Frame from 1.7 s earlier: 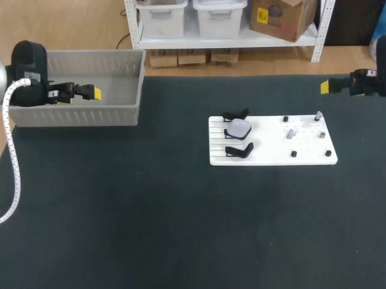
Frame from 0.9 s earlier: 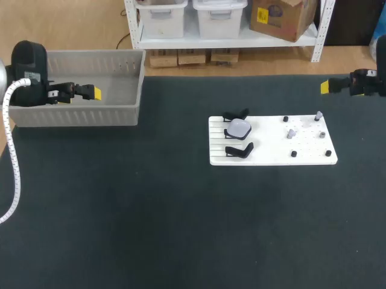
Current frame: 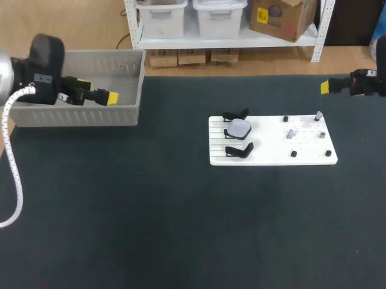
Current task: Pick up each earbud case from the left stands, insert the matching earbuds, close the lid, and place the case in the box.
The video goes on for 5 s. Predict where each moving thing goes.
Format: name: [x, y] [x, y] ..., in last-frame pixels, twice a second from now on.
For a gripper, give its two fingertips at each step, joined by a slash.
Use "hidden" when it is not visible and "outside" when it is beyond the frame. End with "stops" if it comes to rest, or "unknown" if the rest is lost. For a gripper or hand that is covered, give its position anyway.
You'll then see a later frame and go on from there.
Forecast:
robot's left gripper: [90, 88]/[114, 98] [125, 84]/[134, 108] [131, 83]/[131, 110] [156, 93]/[156, 120] [181, 104]/[182, 130] [198, 115]/[198, 136] [212, 118]/[212, 137] [220, 121]/[219, 136] [227, 122]/[227, 134] [230, 124]/[230, 135] [233, 125]/[232, 136]

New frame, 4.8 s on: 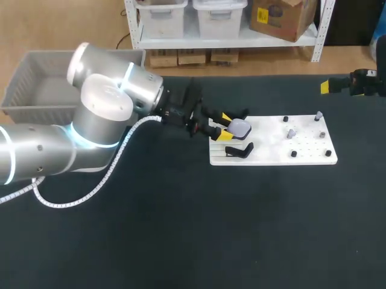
lavender earbud case: [239, 128] [239, 128] [239, 128] [235, 112] [226, 97] [225, 98] stops
robot's left gripper: [232, 125]/[231, 137] [235, 125]/[234, 136] [237, 128]/[236, 135] [233, 109]/[233, 115] [226, 95]/[224, 103] [224, 97]/[223, 105] stops
robot's right gripper: [323, 90]/[350, 92] [323, 90]/[350, 92] [323, 90]/[350, 92] [323, 90]/[350, 92] [323, 90]/[350, 92] [323, 90]/[350, 92] [323, 90]/[350, 92] [294, 107]/[319, 99] [259, 116]/[286, 108] [236, 112]/[262, 105] [231, 107]/[256, 102]

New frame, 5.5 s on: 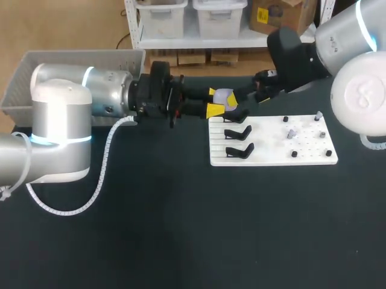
robot's right gripper: [231, 103]/[256, 100] [237, 85]/[263, 78] [270, 101]/[301, 87] [292, 112]/[326, 95] [293, 110]/[327, 96] [303, 116]/[336, 100] [305, 121]/[336, 105] [309, 122]/[329, 110] [313, 120]/[327, 112] [314, 120]/[327, 113] [317, 119]/[325, 115]

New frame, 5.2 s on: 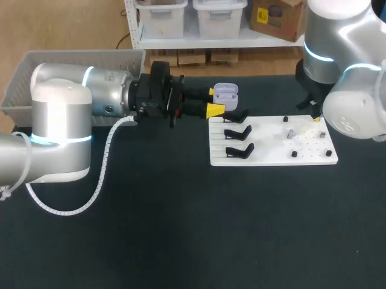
lavender earbud case: [226, 98] [226, 98] [226, 98] [226, 98] [231, 100] [241, 104] [245, 105] [247, 107] [250, 110] stops
lavender earbud: [320, 116] [321, 111] [323, 107] [325, 102] [320, 100] [310, 100] [304, 99] [288, 102] [269, 104] [260, 105] [255, 107]
robot's left gripper: [225, 99]/[224, 107] [225, 99]/[224, 107] [225, 99]/[224, 107] [225, 99]/[224, 107] [230, 103]/[228, 111] [241, 107]/[241, 115] [244, 106]/[244, 115] [244, 107]/[244, 115] [251, 113]/[251, 121] stops
robot's right gripper: [318, 119]/[325, 115] [320, 113]/[326, 110] [321, 106]/[328, 104] [324, 104]/[331, 101] [304, 104]/[312, 102] [307, 103]/[316, 102] [300, 101]/[309, 100] [282, 108]/[291, 109] [268, 105]/[276, 106] [263, 104]/[271, 106] [256, 109]/[263, 112]

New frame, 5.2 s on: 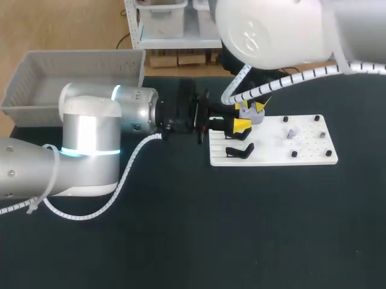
lavender earbud case: [252, 111] [252, 111] [252, 112] [252, 112] [252, 111] [249, 112] [245, 113] [242, 113] stops
lavender earbud: [253, 107] [251, 105] [254, 105] [255, 105] [256, 108] [254, 111] [250, 111] [247, 112] stops
robot's left gripper: [251, 113]/[251, 122] [251, 113]/[251, 122] [251, 113]/[250, 122] [251, 113]/[250, 122] [251, 113]/[250, 122] [247, 114]/[246, 122] [241, 115]/[240, 124] stops
robot's right gripper: [253, 108]/[260, 110] [251, 106]/[258, 108] [254, 105]/[261, 107] [256, 104]/[263, 107] [252, 107]/[261, 111] [261, 97]/[300, 109] [288, 110]/[317, 121] [286, 112]/[324, 128] [287, 109]/[325, 123] [279, 119]/[317, 131] [276, 125]/[309, 134]

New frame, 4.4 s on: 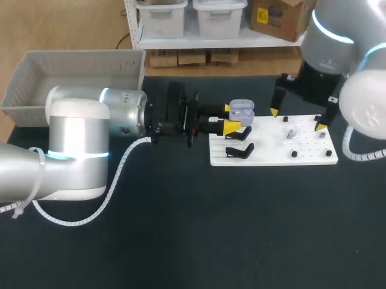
lavender earbud: [291, 133] [291, 133] [291, 133] [291, 133] [291, 133] [291, 133] [291, 134] [292, 131] [301, 114] [296, 101] [281, 95]
robot's right gripper: [278, 117]/[316, 129] [275, 124]/[312, 134] [285, 131]/[299, 135] [288, 134]/[300, 137] [288, 135]/[299, 138] [288, 135]/[298, 138] [289, 136]/[296, 138] [290, 132]/[297, 134] [302, 119]/[309, 121] [292, 100]/[300, 99] [278, 96]/[285, 94]

